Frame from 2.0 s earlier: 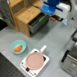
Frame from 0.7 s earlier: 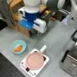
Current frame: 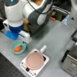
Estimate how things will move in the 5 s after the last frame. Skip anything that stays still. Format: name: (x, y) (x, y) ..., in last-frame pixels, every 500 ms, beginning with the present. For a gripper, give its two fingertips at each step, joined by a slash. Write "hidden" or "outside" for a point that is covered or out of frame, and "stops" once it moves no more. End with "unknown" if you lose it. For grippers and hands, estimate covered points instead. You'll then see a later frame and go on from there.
gripper: (15, 37)/(24, 42) (9, 40)/(18, 44) (10, 40)/(18, 45) (13, 42)/(21, 47) (14, 45)/(22, 49) (13, 43)/(21, 48) (14, 45)/(21, 50) (15, 45)/(22, 50) (15, 45)/(22, 50) (19, 48)/(23, 51) (20, 49)/(23, 51)

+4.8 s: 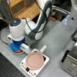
orange toy carrot: (19, 51) (19, 49) (18, 47) (22, 48) (27, 51) (31, 56) (34, 61) (33, 61) (34, 61) (34, 61) (34, 61)
gripper: (20, 49)/(23, 51) (19, 47)/(22, 49) (19, 44)/(22, 46) (22, 45)/(25, 46) (29, 48)/(33, 50) (35, 54)/(39, 56) (35, 57)/(39, 59) (34, 58)/(38, 60) (31, 57)/(40, 62) (31, 57)/(40, 62) (32, 54)/(41, 59)

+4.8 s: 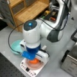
grey drawer: (39, 20) (39, 20) (39, 20) (39, 20) (39, 20) (39, 20) (39, 20) (39, 20) (39, 20) (39, 20) (41, 21)
green toy vegetable: (42, 19) hidden hidden hidden hidden (42, 19) (42, 19) (42, 19) (42, 19) (42, 19) (45, 21)
gripper: (31, 56)/(40, 61) (33, 53)/(43, 58) (35, 40)/(45, 45) (41, 30)/(50, 34) (42, 22)/(50, 26) (41, 17)/(49, 22) (38, 17)/(47, 21) (39, 18)/(47, 22) (40, 19)/(48, 23) (42, 20)/(50, 24) (46, 21)/(54, 25)

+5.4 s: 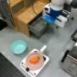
gripper: (49, 23)/(57, 27) (48, 23)/(56, 28) (48, 23)/(55, 28) (45, 21)/(53, 26) (45, 21)/(54, 26) (45, 24)/(54, 28) (41, 31)/(51, 36) (38, 40)/(48, 46) (35, 48)/(44, 54) (33, 52)/(42, 58) (33, 53)/(41, 59)

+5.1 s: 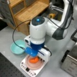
orange toy carrot: (35, 60) (35, 60) (35, 60) (34, 60) (34, 60) (34, 61) (34, 59) (35, 53) (39, 45) (42, 39) (44, 33)
gripper: (33, 53)/(41, 59) (33, 54)/(41, 61) (32, 55)/(41, 61) (32, 55)/(41, 61) (33, 56)/(40, 61) (35, 58)/(38, 60) (35, 57)/(38, 60) (36, 50)/(40, 52) (40, 41)/(44, 42) (40, 34)/(45, 34) (41, 29)/(45, 27)

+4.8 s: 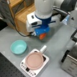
orange toy carrot: (43, 35) (45, 29) (46, 28) (43, 26) (41, 23) (41, 23) (41, 24) (42, 26) stops
gripper: (40, 31)/(45, 30) (41, 26)/(45, 23) (41, 26)/(45, 23) (39, 24)/(41, 21) (36, 22)/(39, 19) (36, 21)/(39, 18) (38, 21)/(41, 18) (37, 23)/(43, 18) (36, 22)/(43, 17) (38, 24)/(46, 20) (42, 28)/(53, 28)

